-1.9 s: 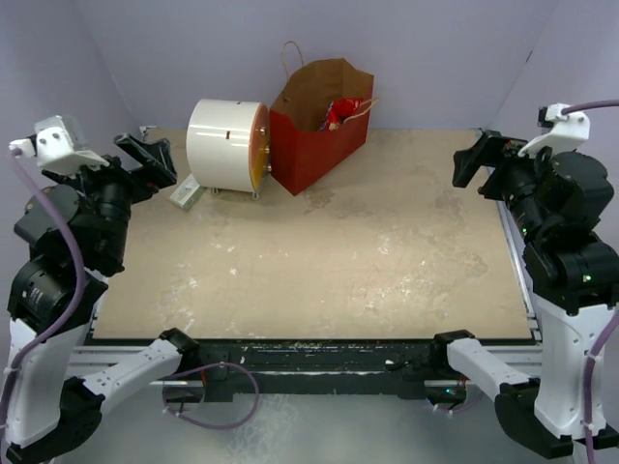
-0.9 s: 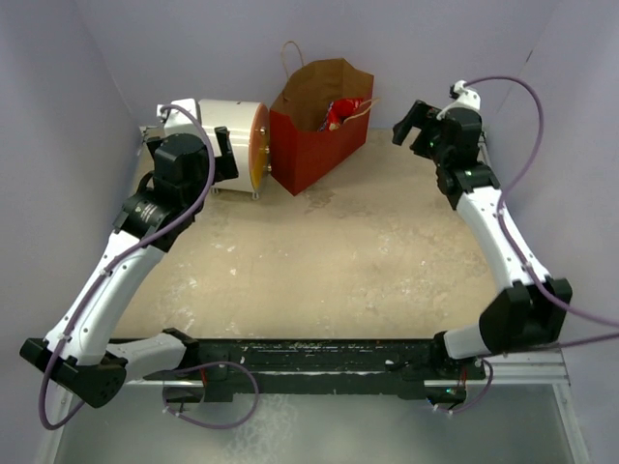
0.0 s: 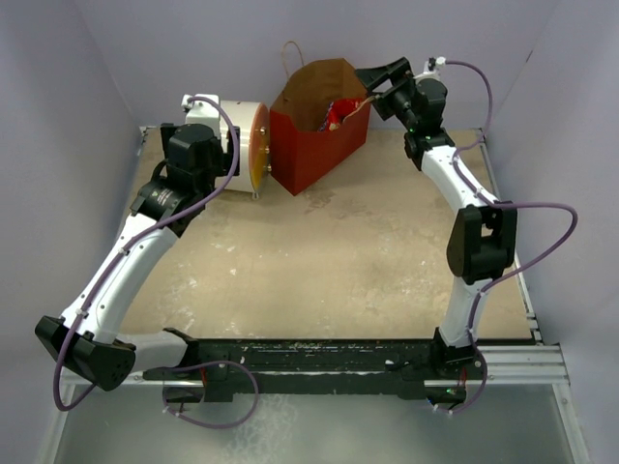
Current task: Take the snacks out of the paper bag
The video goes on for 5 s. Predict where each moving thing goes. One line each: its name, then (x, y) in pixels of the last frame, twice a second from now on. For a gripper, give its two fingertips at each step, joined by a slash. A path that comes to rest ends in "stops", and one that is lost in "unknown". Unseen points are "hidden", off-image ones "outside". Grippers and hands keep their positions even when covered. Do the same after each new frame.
red paper bag: (319, 124) (319, 124) (319, 124) (319, 124) (319, 124) (319, 124) (320, 125) (333, 164) (345, 204) (352, 222) (359, 231)
red cookie packet: (342, 115) (342, 115) (342, 115) (342, 115) (342, 115) (342, 115) (344, 118) (357, 168) (370, 212) (376, 229) (381, 237)
yellow candy packet: hidden hidden hidden hidden hidden hidden hidden (324, 201) (327, 223) (333, 239) (338, 246)
robot's left gripper: (185, 148)/(226, 150) (187, 145)/(228, 149) (188, 145)/(229, 148) (189, 144)/(230, 148) (191, 144)/(232, 148) (190, 144)/(231, 149) (194, 146)/(235, 148) (196, 177)/(234, 172) (236, 217)/(263, 205) (267, 211)/(289, 196) (309, 166)/(334, 155)
robot's right gripper: (355, 72)/(366, 93) (350, 88)/(363, 111) (350, 110)/(366, 131) (346, 121)/(370, 138) (360, 93)/(384, 112) (363, 114)/(371, 127) (357, 137)/(357, 137) (347, 179)/(347, 179) (386, 233)/(386, 233) (407, 261)/(407, 261) (415, 266)/(415, 266)

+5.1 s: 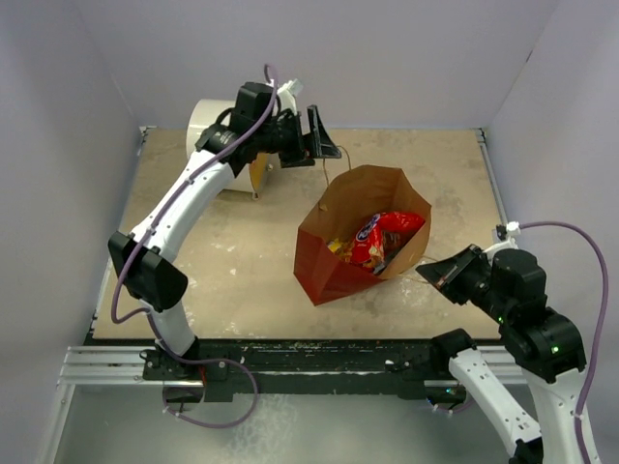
red paper bag: (361, 233) (361, 234) (355, 233) (322, 232) (272, 233) (254, 235) (267, 234) (274, 233) (271, 234) (267, 233) (266, 233)
red cookie packet: (383, 239) (383, 240) (375, 235) (333, 226) (274, 219) (255, 217) (268, 218) (276, 218) (274, 220) (267, 223) (266, 225)
robot's left gripper: (317, 161)/(340, 155) (345, 174)/(355, 177) (341, 159)/(341, 159) (276, 161)/(276, 161) (208, 159)/(208, 159) (239, 159)/(239, 159) (269, 163)/(269, 163) (270, 169)/(270, 169) (261, 179)/(261, 179) (256, 181)/(256, 181) (253, 180)/(253, 180)
robot's right gripper: (419, 266)/(419, 266) (426, 265)/(426, 265) (418, 248)/(419, 249) (374, 227)/(375, 228) (289, 209)/(290, 209) (302, 238)/(303, 238) (330, 239)/(361, 240) (334, 206)/(369, 207) (284, 213)/(312, 216) (262, 215)/(284, 219) (265, 217)/(265, 217)

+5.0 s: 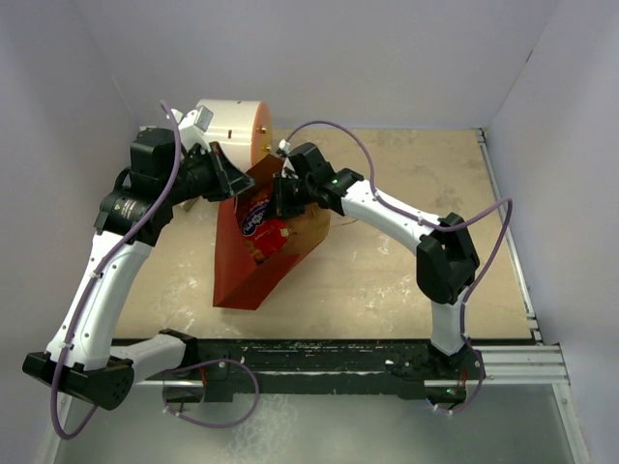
red cookie packet: (266, 225) (272, 224) (280, 206) (352, 161) (412, 174) (442, 170) (438, 202) stops
robot's left gripper: (254, 180)/(254, 180) (250, 178)/(250, 178) (250, 178)/(250, 178) (249, 183)/(249, 183) (251, 182)/(251, 182) (250, 185)/(250, 185) (245, 177)/(245, 177) (239, 177)/(239, 177) (244, 181)/(244, 181) (246, 180)/(246, 180) (235, 168)/(235, 168)
robot's right gripper: (265, 217)/(265, 217) (270, 215)/(270, 215) (281, 180)/(281, 180) (366, 124)/(366, 124) (422, 159)/(422, 159) (449, 147)/(449, 147) (443, 215)/(445, 216) (443, 174)/(472, 194) (359, 185)/(384, 192) (335, 212)/(349, 218) (339, 212)/(339, 212)

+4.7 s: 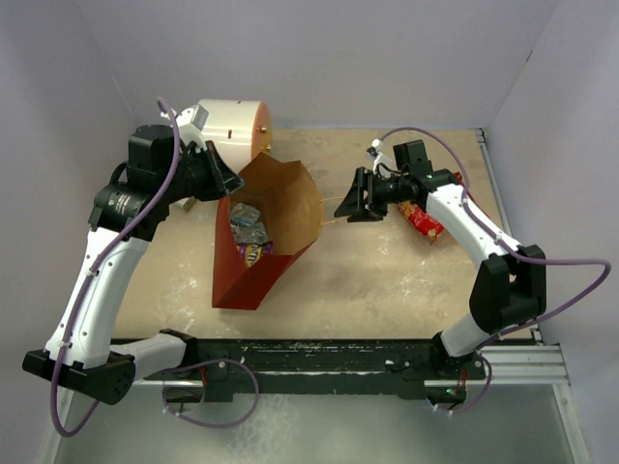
red paper bag: (263, 228) (253, 228) (247, 236) (245, 248) (247, 254) (252, 257) (254, 263) (252, 276) (253, 283) (257, 279) (257, 275)
brown and purple M&M's packet: (264, 252) hidden hidden (251, 276) (250, 276) (250, 276) (251, 277) hidden hidden (258, 296) (259, 294)
silver snack packet: (247, 224) (236, 215) (236, 218) (252, 229) (257, 233) (252, 232) (251, 233) hidden hidden (250, 254) (250, 252)
yellow candy packet: (251, 255) hidden hidden (239, 267) (239, 267) (238, 268) (240, 268) hidden hidden (247, 285) (247, 283)
robot's left gripper: (244, 180)/(244, 180) (232, 155)/(232, 155) (245, 149)/(245, 149) (252, 194)/(252, 194) (236, 196)/(236, 196) (241, 199)/(241, 199) (254, 200)/(254, 200) (254, 211)/(254, 211) (256, 217)/(256, 217) (257, 205)/(257, 205) (253, 204)/(253, 204)
robot's right gripper: (335, 214)/(346, 219) (335, 214)/(335, 214) (308, 248)/(308, 248) (298, 270)/(298, 269) (281, 272)/(282, 270) (313, 260)/(335, 241) (281, 256)/(302, 238) (239, 294)/(250, 279) (236, 307)/(245, 286) (294, 248)/(314, 232) (302, 237)/(325, 212)

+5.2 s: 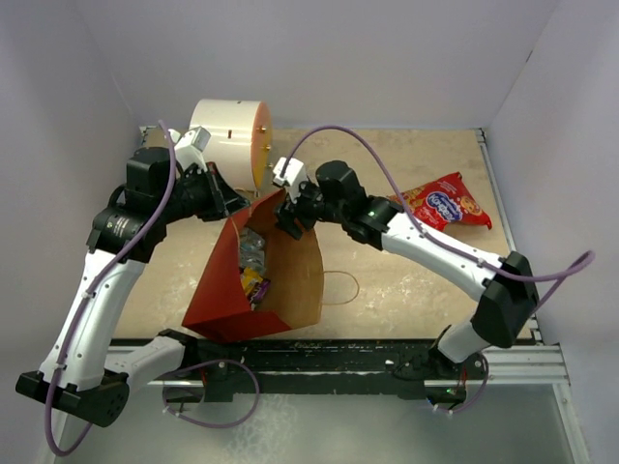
red paper bag: (257, 273) (251, 264) (253, 246) (264, 260) (263, 263) (262, 264) (262, 264) (262, 262) (260, 253) (260, 253) (251, 244)
brown and purple M&M's packet: (259, 293) (263, 285) (256, 273) (257, 279) (257, 280) (256, 281) (256, 281) (256, 281) (247, 276) (268, 266) (335, 215)
silver snack packet: (250, 251) (247, 247) (263, 229) (272, 235) (274, 236) (277, 240) (277, 240) (277, 239) (272, 231) stops
yellow candy packet: (248, 282) (250, 276) (249, 259) (253, 263) (252, 265) (255, 265) (255, 265) (253, 261) (245, 258) stops
purple candy packet: hidden hidden (238, 244) (245, 251) (248, 252) hidden hidden hidden (238, 248) stops
robot's left gripper: (249, 201)/(249, 201) (230, 178)/(230, 178) (243, 160)/(243, 160) (262, 214)/(262, 214) (266, 215)/(266, 215) (266, 220)/(266, 220) (265, 221)/(265, 221) (264, 221)/(264, 221) (258, 218)/(258, 218) (257, 210)/(257, 210) (245, 208)/(245, 208)
robot's right gripper: (275, 223)/(287, 200) (268, 211)/(268, 211) (296, 202)/(296, 202) (308, 222)/(313, 218) (306, 272)/(315, 242) (283, 301)/(276, 283) (263, 289)/(254, 268) (262, 280)/(258, 270) (259, 268)/(259, 268) (284, 258)/(284, 258) (347, 224)/(347, 224)

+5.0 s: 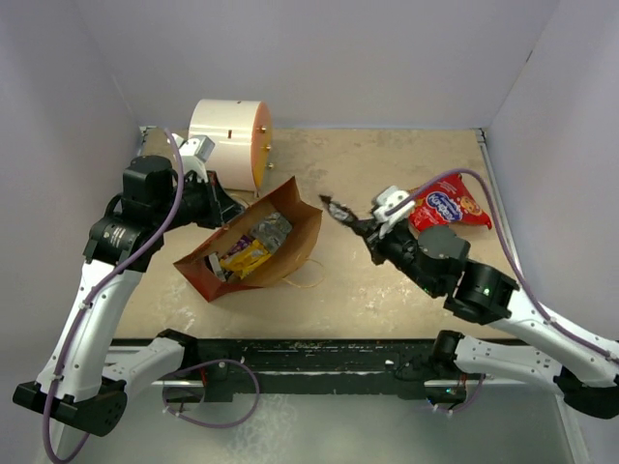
red paper bag: (251, 244) (254, 246) (258, 251) (263, 260) (266, 264) (265, 266) (264, 266) (264, 266) (264, 265) (263, 263) (262, 259)
brown and purple M&M's packet: (339, 211) (373, 221) (387, 231) stops
robot's left gripper: (244, 207)/(244, 207) (244, 204)/(244, 204) (248, 199)/(248, 199) (262, 209)/(262, 209) (272, 220)/(272, 220) (277, 215)/(277, 215) stops
robot's right gripper: (354, 221)/(354, 221) (389, 211)/(389, 211) (393, 227)/(394, 226) (385, 227)/(402, 219) (351, 220)/(363, 201) (308, 287)/(304, 267) (276, 290)/(268, 270) (256, 278)/(248, 256) (255, 279)/(247, 259) (252, 269)/(248, 259) (254, 264)/(252, 257)

